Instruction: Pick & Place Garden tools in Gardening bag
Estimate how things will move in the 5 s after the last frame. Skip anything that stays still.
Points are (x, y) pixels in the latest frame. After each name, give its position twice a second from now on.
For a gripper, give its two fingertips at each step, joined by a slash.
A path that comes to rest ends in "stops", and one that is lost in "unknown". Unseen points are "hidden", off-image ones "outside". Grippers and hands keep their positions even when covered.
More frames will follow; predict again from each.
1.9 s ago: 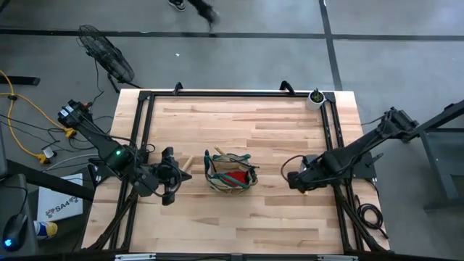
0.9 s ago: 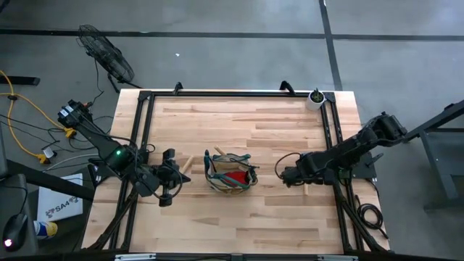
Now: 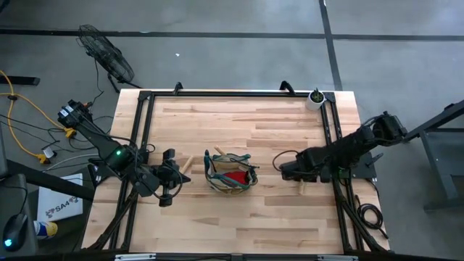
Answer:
narrow trowel with wooden handle: (302, 176) (302, 178) (291, 182) (276, 178) (271, 171) (270, 169) (268, 167) stops
robot's left gripper: (191, 180)/(191, 180) (192, 184)/(192, 184) (206, 186)/(206, 186) (236, 191)/(236, 191) (260, 190)/(259, 192) (273, 181)/(269, 187) (275, 182)/(271, 188) (276, 177)/(272, 183) (276, 180)/(274, 182) stops
robot's right gripper: (303, 178)/(308, 178) (303, 186)/(305, 186) (291, 190)/(293, 190) (274, 182)/(275, 183) (269, 176)/(270, 177) (267, 173)/(267, 174) (266, 172)/(267, 172) (265, 170)/(266, 170) (265, 169)/(266, 170) (265, 169)/(266, 170) (264, 165)/(265, 167)

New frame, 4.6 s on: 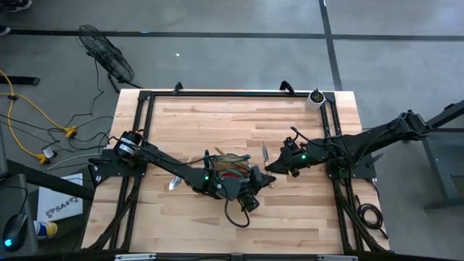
narrow trowel with wooden handle: (268, 165) (264, 164) (250, 154) (231, 155) (219, 176) (220, 189) (223, 191) (222, 189) stops
robot's left gripper: (275, 181)/(274, 183) (274, 181)/(273, 183) (264, 159)/(264, 162) (231, 138)/(233, 143) (221, 166)/(223, 170) (232, 189)/(233, 193) (233, 182)/(235, 186) (230, 177)/(232, 180) stops
robot's right gripper: (265, 169)/(266, 169) (264, 165)/(265, 167) (271, 156)/(272, 157) (276, 148)/(278, 148) (276, 155)/(278, 153) (277, 158)/(279, 156) stops

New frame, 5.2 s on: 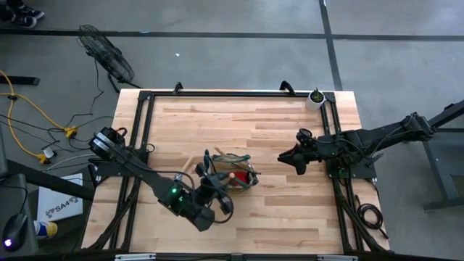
robot's left gripper: (233, 173)/(235, 176) (235, 178)/(237, 181) (231, 177)/(233, 181) (229, 177)/(231, 180) (228, 176)/(233, 182) (226, 176)/(232, 185) (225, 175)/(230, 181) (231, 184)/(231, 184) (230, 184)/(230, 184) (224, 185)/(224, 185) (219, 177)/(219, 177)

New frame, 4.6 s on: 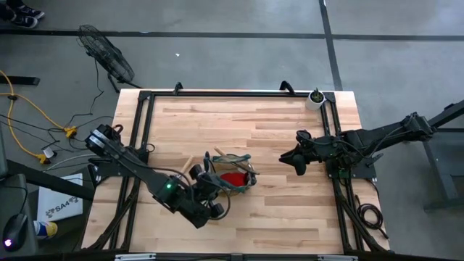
robot's left gripper: (224, 184)/(224, 184) (217, 175)/(217, 175) (192, 166)/(192, 166) (186, 163)/(186, 163) (181, 170)/(181, 170) (184, 164)/(184, 164) (179, 162)/(185, 168) (178, 169)/(184, 174) (180, 172)/(182, 174) (177, 173)/(179, 175) (176, 172)/(177, 173)
robot's right gripper: (279, 160)/(280, 157) (279, 160)/(280, 157) (279, 159)/(280, 157) (278, 156)/(280, 154) (278, 152)/(280, 151) (278, 150)/(280, 149) (278, 150)/(280, 149) (278, 151)/(281, 150) stops

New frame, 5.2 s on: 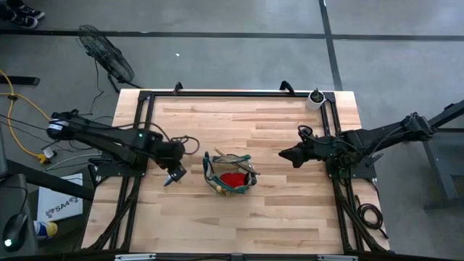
wide trowel with wooden handle: (176, 170) (202, 160) (221, 165) (242, 179) (252, 178) (260, 178) (259, 179) (258, 180) (259, 182) (262, 185) (265, 188)
robot's left gripper: (179, 169)/(180, 171) (202, 161)/(202, 164) (224, 170)/(222, 172) (245, 184)/(243, 187) (263, 182)/(260, 184) (264, 182)/(261, 184) (261, 185)/(259, 187) (260, 186)/(258, 188) (261, 186)/(257, 189) (252, 174)/(251, 178) (219, 155)/(220, 159)
robot's right gripper: (278, 154)/(281, 153) (276, 156)/(277, 153) (276, 155)/(275, 150) (281, 159)/(274, 150) (279, 169)/(268, 156) (269, 172)/(258, 160) (267, 177)/(255, 165) (263, 175)/(257, 170) (261, 175)/(258, 172) (261, 171)/(260, 168) (263, 183)/(263, 180)

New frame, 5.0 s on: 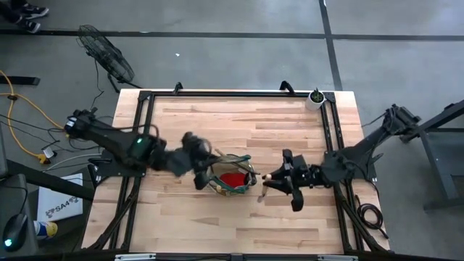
wide trowel with wooden handle: (265, 188) (254, 204) (240, 201) (237, 197) (236, 196) (236, 195) (234, 194) (233, 194) (233, 192) (236, 193) (236, 195)
robot's left gripper: (219, 155)/(220, 159) (199, 165)/(200, 167) (194, 173)/(196, 175) (193, 178)/(194, 180) stops
robot's right gripper: (263, 183)/(263, 180) (252, 201)/(252, 198) (237, 200)/(238, 197) (234, 196)/(234, 192) (232, 195)/(233, 191) (233, 194)/(234, 190) (232, 194)/(232, 190) (229, 193)/(229, 190) (230, 193)/(231, 189) (234, 193)/(234, 190) (233, 198)/(233, 195)

